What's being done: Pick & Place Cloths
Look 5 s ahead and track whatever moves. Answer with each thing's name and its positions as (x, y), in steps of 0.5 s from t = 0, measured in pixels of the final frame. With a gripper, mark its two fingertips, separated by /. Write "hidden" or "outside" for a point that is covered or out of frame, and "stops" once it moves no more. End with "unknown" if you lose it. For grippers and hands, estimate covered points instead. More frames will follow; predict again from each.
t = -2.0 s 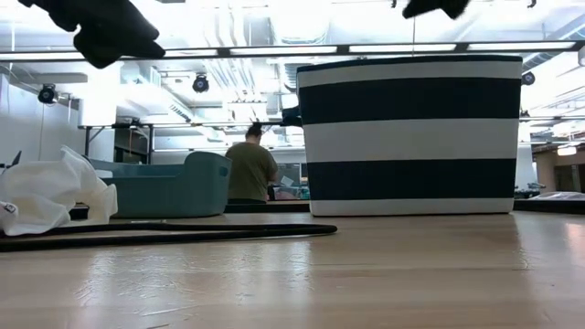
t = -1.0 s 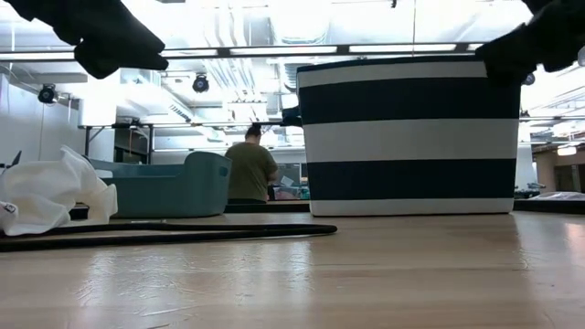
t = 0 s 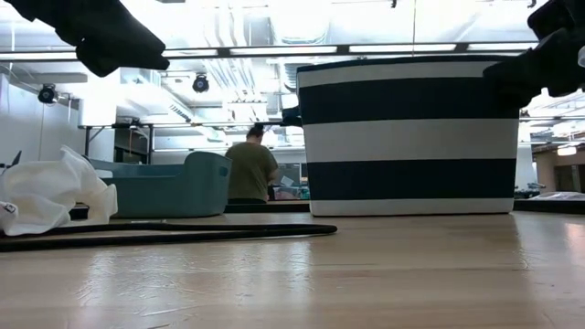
plain white sock: (38, 193) (38, 193) (38, 193) (38, 193) (38, 193) (38, 193) (38, 193) (38, 193) (38, 193) (38, 195) (75, 184)
clear plastic bin: (582, 57) (578, 61) (572, 82) (569, 95) (571, 88) (574, 71) (576, 61) stops
robot's left gripper: (169, 42)/(166, 24) (169, 42)/(166, 24) (171, 52)/(168, 37) (173, 51)/(170, 35) (174, 50)/(171, 33) (172, 50)/(168, 32) (136, 96)/(133, 82) (109, 132)/(115, 131) (104, 124)/(111, 122) (71, 147)/(77, 147) (120, 131)/(120, 131)
robot's right gripper: (484, 73)/(484, 73) (470, 89)/(470, 89) (465, 80)/(465, 80) (460, 74)/(460, 74) (466, 103)/(466, 103) (461, 98)/(461, 98) stops

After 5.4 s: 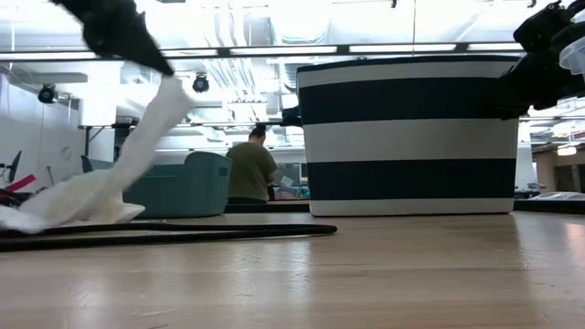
plain white sock: (112, 172) (188, 126) (175, 103) (155, 103) (158, 140) hidden hidden hidden hidden hidden hidden
white sock with round logo: (78, 204) (78, 206) (78, 206) (78, 206) (78, 206) (78, 206) (78, 206) (78, 206) (78, 209) (82, 213) (106, 195)
robot's left gripper: (174, 59)/(174, 59) (192, 22)/(192, 22) outside (162, 15)/(162, 15) (167, 67)/(168, 68) (157, 105)/(158, 106) (147, 111)/(151, 107) (92, 144)/(84, 140) (90, 188)/(88, 185) (90, 206)/(93, 206) (112, 211)/(112, 211)

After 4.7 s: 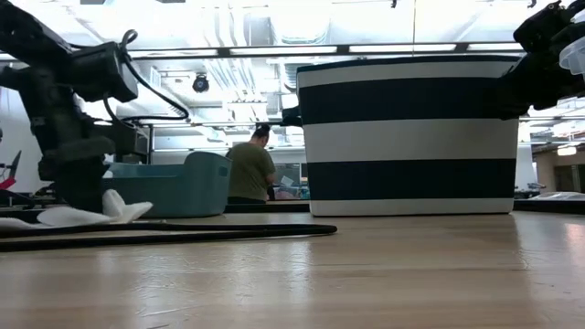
white sock with round logo: (84, 214) (120, 183) (157, 152) (164, 111) (159, 121) (157, 152) (151, 171) (146, 186) stops
black looped cable: (165, 235) (176, 236) (187, 236) (192, 237) stops
robot's left gripper: (89, 213)/(92, 214) (142, 190)/(142, 190) (186, 119)/(186, 119) (179, 59)/(179, 59) (177, 67)/(178, 68) (168, 108)/(174, 110) (175, 112)/(182, 106) (78, 58)/(60, 30) outside outside outside

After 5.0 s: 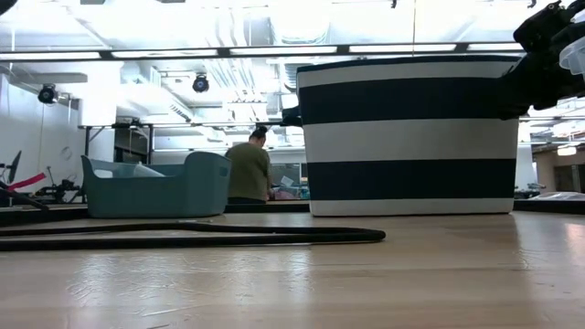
gray sock: hidden (2, 174) (130, 80) (177, 69) (172, 126) hidden hidden hidden hidden hidden hidden
robot's left gripper: outside outside (175, 2)/(175, 2) (180, 15)/(180, 15) (172, 84)/(174, 85) (171, 102)/(180, 104) (208, 86)/(209, 85) (183, 60)/(183, 60) (153, 55)/(153, 54) (138, 70)/(137, 69) (140, 77)/(139, 77)

